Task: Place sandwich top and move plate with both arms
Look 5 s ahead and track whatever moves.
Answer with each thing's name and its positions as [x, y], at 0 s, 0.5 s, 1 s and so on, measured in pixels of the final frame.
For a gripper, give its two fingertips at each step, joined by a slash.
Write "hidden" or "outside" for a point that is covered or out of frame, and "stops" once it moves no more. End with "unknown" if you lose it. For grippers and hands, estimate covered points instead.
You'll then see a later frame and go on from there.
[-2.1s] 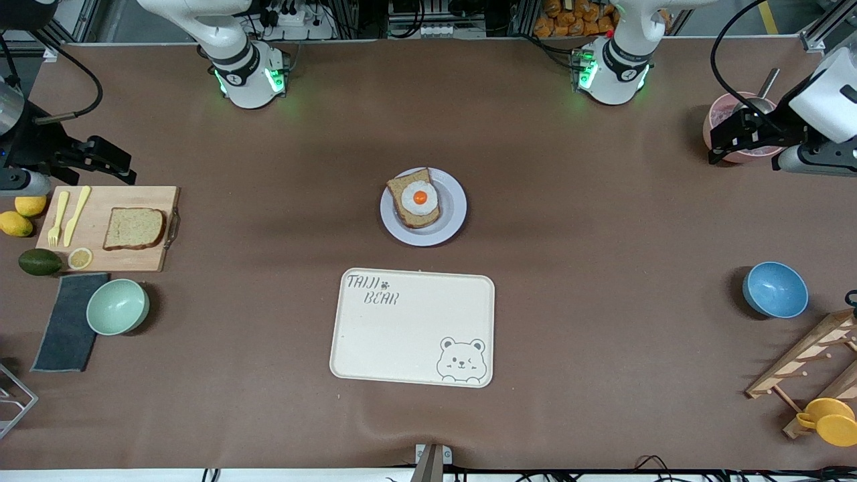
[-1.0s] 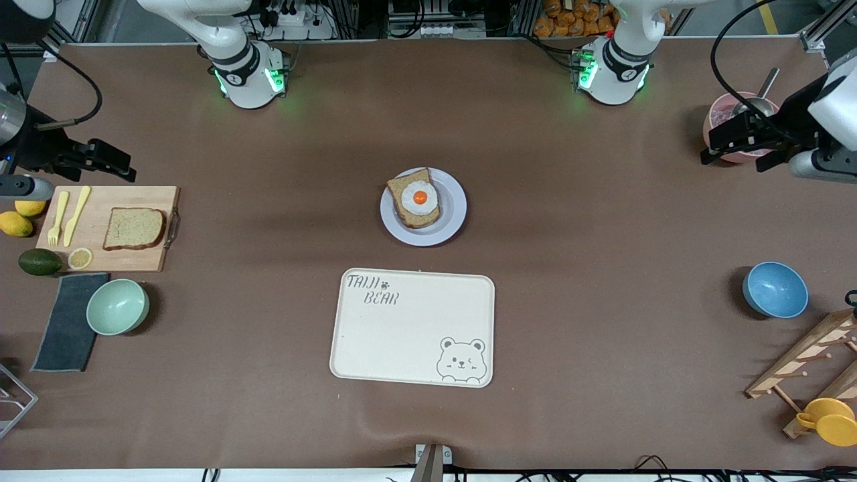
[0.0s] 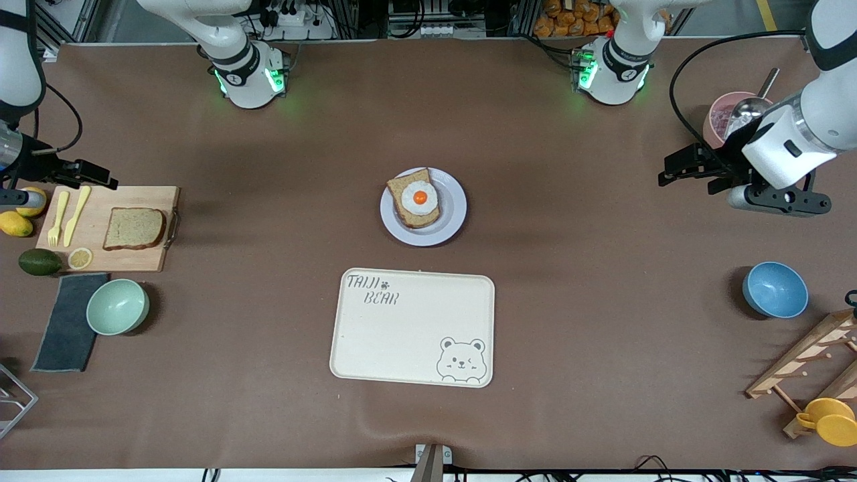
slice of bread: [134, 228] [134, 228] [134, 228] [134, 228] [134, 228] [134, 228] [138, 228] [143, 229] [153, 231] [191, 236] [248, 239]
robot's left gripper: [661, 182]/[706, 189] [661, 183]/[706, 190] [646, 200]/[691, 208] [634, 201]/[679, 210] [634, 206]/[679, 215] [634, 207]/[679, 216] [630, 207]/[676, 217] [631, 208]/[678, 217] [632, 208]/[679, 218] [636, 209]/[685, 219] [650, 211]/[700, 220]
robot's right gripper: [80, 185]/[115, 186] [88, 200]/[113, 197] [87, 222]/[108, 218] [88, 232]/[106, 228] [92, 233]/[105, 230] [102, 235]/[114, 232] [110, 234]/[111, 233] [104, 240]/[106, 240] [123, 237]/[124, 236] [161, 240]/[162, 240] [218, 245]/[219, 246]

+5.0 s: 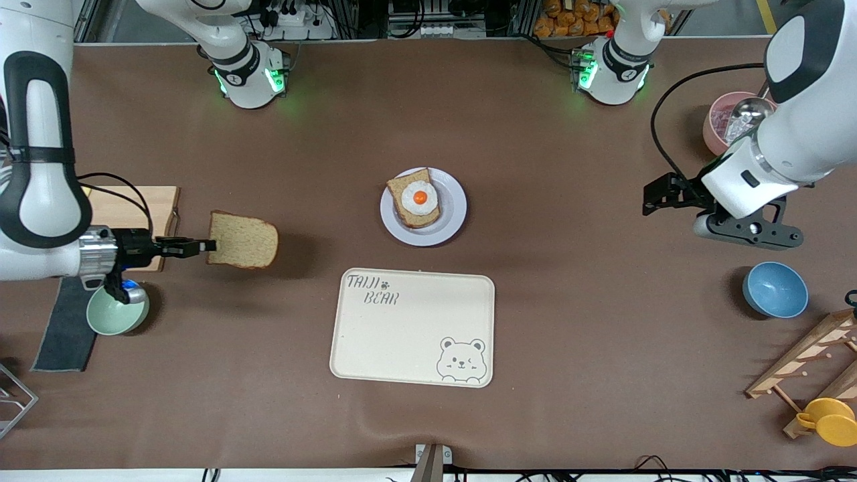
slice of bread: [242, 240] [305, 233] [356, 221] [394, 208] [415, 198] [425, 191] [426, 195] [426, 200] stops
robot's left gripper: [647, 211]/[696, 220] [669, 186]/[724, 195] [659, 177]/[714, 183] [652, 169]/[707, 175] [652, 170]/[706, 175] [653, 178]/[707, 182] [631, 186]/[679, 191] [598, 190]/[640, 197] [558, 192]/[595, 200] [523, 197]/[554, 208] [484, 207]/[511, 216]
robot's right gripper: [213, 244]/[214, 244] [275, 243]/[277, 243] [325, 224]/[326, 224] [367, 213]/[369, 213] [389, 204]/[391, 204] [399, 194]/[401, 193] [400, 197]/[402, 197] [395, 199]/[406, 199] [378, 205]/[405, 206] [301, 227]/[333, 231] [222, 222]/[261, 224]

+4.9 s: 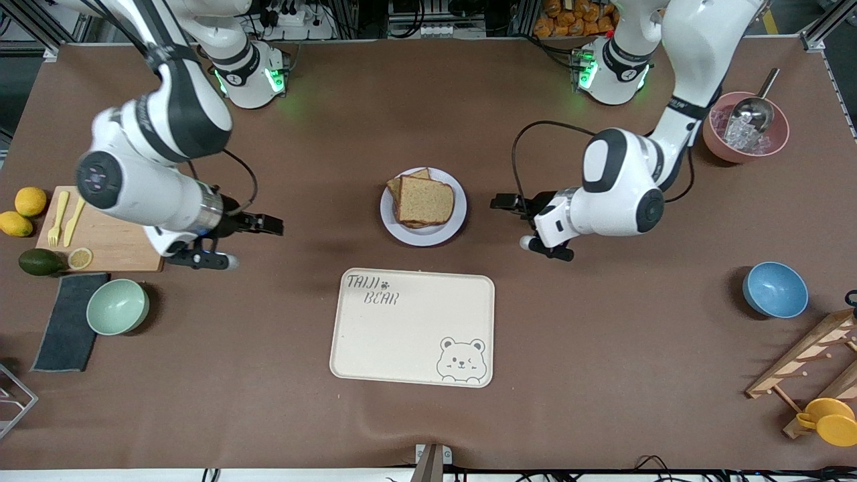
slice of bread: [426, 202] [426, 202] [426, 202] [426, 202] [426, 202] [424, 204] [423, 213] [422, 226] [422, 239] [417, 271] [412, 302]
round white plate: [423, 208] [423, 208] [423, 208] [423, 208] [423, 208] [422, 208] [422, 214] [423, 226] [423, 237] [418, 267] [413, 297]
slice of bread: [415, 198] [415, 198] [415, 198] [415, 198] [415, 198] [415, 198] [414, 204] [412, 216] [410, 228] [404, 259] [397, 289]
fried egg: hidden hidden hidden hidden hidden hidden hidden hidden [416, 229] [410, 259] [404, 289]
robot's left gripper: [492, 205]/[519, 214] [463, 204]/[487, 212] [449, 200]/[472, 209] [451, 206]/[471, 215] [450, 207]/[467, 216] [454, 207]/[458, 210] [454, 209]/[455, 210] [459, 217]/[460, 218] [458, 229]/[459, 230] [451, 256]/[452, 257] [447, 284]/[448, 284]
robot's right gripper: [241, 227]/[279, 230] [174, 212]/[214, 212] [127, 188]/[173, 187] [96, 184]/[145, 185] [88, 183]/[137, 184] [79, 181]/[130, 182] stops

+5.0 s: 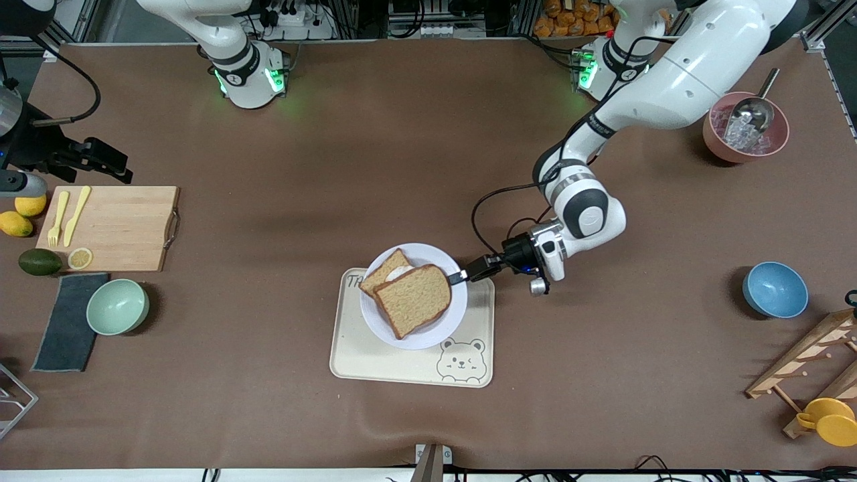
slice of bread: [412, 301] [407, 310] [403, 320] [408, 332] stops
round white plate: [414, 296] [407, 305] [404, 316] [409, 327] stops
slice of bread: [398, 288] [392, 297] [388, 308] [392, 318] stops
fried egg: [404, 288] [399, 297] [395, 308] [399, 320] stops
robot's left gripper: [450, 282]/[450, 283] [433, 288]/[434, 289] [438, 300]/[439, 300] [442, 311]/[442, 311] [438, 309]/[440, 309] [441, 314]/[451, 316] [461, 327]/[476, 328] [489, 337]/[510, 341] [566, 350]/[592, 362] [632, 330]/[662, 346] [676, 287]/[718, 299]
robot's right gripper: [77, 178]/[129, 179] [80, 179]/[131, 179] [90, 181]/[140, 181] [97, 184]/[147, 183] [91, 183]/[141, 183] stops

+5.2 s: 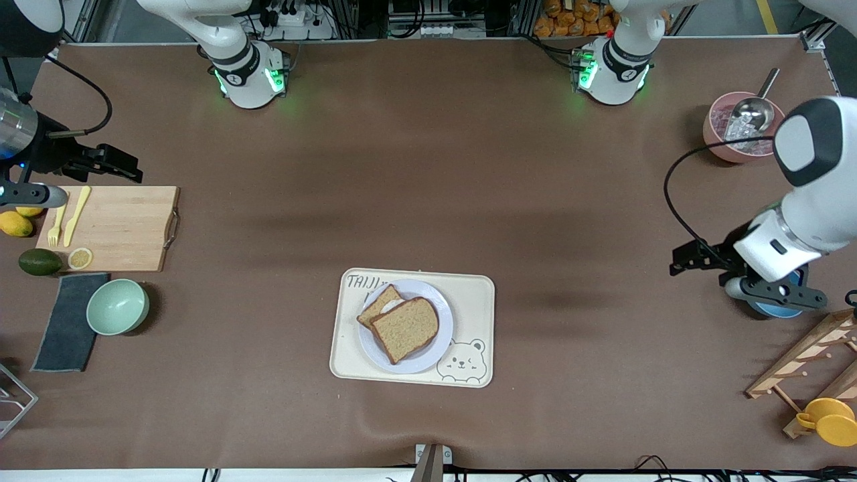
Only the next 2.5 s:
robot's left gripper: [673, 272]/[718, 281] [664, 208]/[716, 216] [686, 168]/[742, 175] [695, 162]/[751, 167] [701, 161]/[756, 162] [705, 159]/[762, 164]

